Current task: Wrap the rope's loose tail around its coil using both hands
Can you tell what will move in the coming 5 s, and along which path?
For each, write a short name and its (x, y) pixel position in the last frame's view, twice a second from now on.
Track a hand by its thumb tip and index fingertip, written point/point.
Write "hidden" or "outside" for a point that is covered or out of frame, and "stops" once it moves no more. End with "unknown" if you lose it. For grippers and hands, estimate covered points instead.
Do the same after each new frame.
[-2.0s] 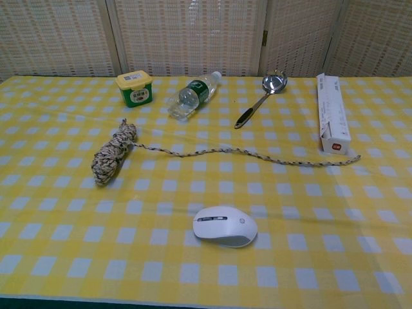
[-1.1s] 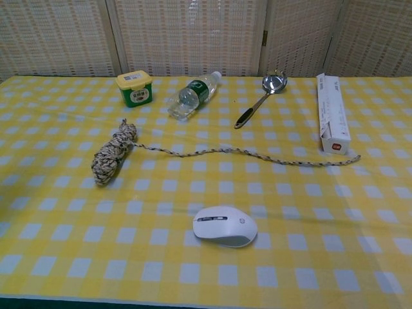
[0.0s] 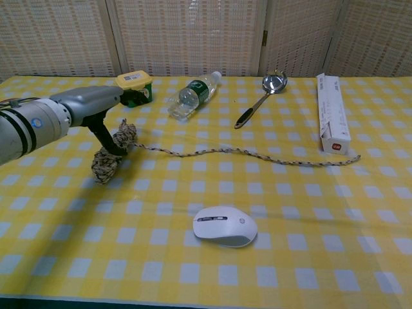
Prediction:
coiled speckled rope with loose tail: (153, 152) (151, 151) (149, 152) (148, 152) (142, 152) (123, 149) (105, 147) (87, 149) (87, 151) (86, 154) (85, 155)
left robot hand: (126, 153)/(147, 100) (102, 162)/(117, 117) (97, 160)/(106, 135) (103, 159)/(110, 139) (101, 157)/(105, 139) (82, 152)/(90, 133) (63, 149)/(74, 129) (48, 150)/(58, 129) (48, 153)/(57, 132) (50, 155)/(59, 135) (49, 157)/(58, 137)
right robot hand: outside outside outside outside outside outside (328, 147)/(310, 129) (302, 151)/(287, 137) (285, 165)/(274, 154) (277, 169)/(271, 160) (275, 169)/(271, 162)

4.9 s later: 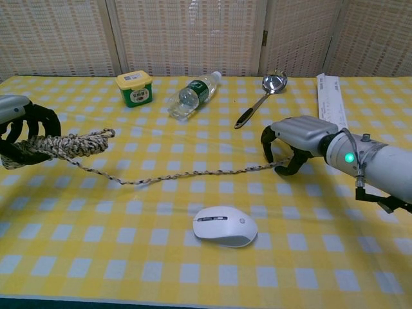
coiled speckled rope with loose tail: (86, 154) (85, 155) (90, 149) (148, 136) (192, 134) (196, 119) (170, 74) (137, 50) (134, 49) (159, 60) (185, 101)
left robot hand: (50, 156)/(59, 136) (49, 158)/(58, 138) (53, 153)/(62, 132) (121, 140)/(132, 117) (175, 144)/(183, 122) (188, 130)/(187, 110) (162, 73)/(153, 62) (125, 24)/(116, 17) (122, 17)/(113, 6) (144, 62)/(147, 32) (167, 116)/(179, 84)
right robot hand: (276, 169)/(270, 162) (274, 167)/(273, 163) (275, 161)/(274, 156) (246, 115)/(246, 109) (226, 70)/(226, 64) (225, 62)/(225, 55) (261, 101)/(262, 95) (279, 136)/(279, 129) (276, 131)/(276, 125) (242, 73)/(245, 67) (218, 43)/(222, 37)

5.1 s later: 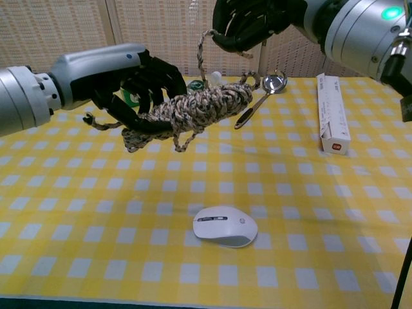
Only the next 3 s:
coiled speckled rope with loose tail: (190, 111) (198, 130) (180, 125) (149, 68) (123, 42) (104, 44) (92, 48)
left robot hand: (171, 127)/(185, 96) (185, 149)/(194, 122) (179, 135)/(175, 113) (148, 67)/(140, 59) (123, 34)/(114, 23) (105, 40)/(97, 21) (91, 45)/(84, 21)
right robot hand: (214, 38)/(218, 32) (188, 34)/(192, 28) (191, 73)/(196, 66) (214, 105)/(218, 98) (230, 100)/(210, 88) (337, 89)/(316, 20) outside

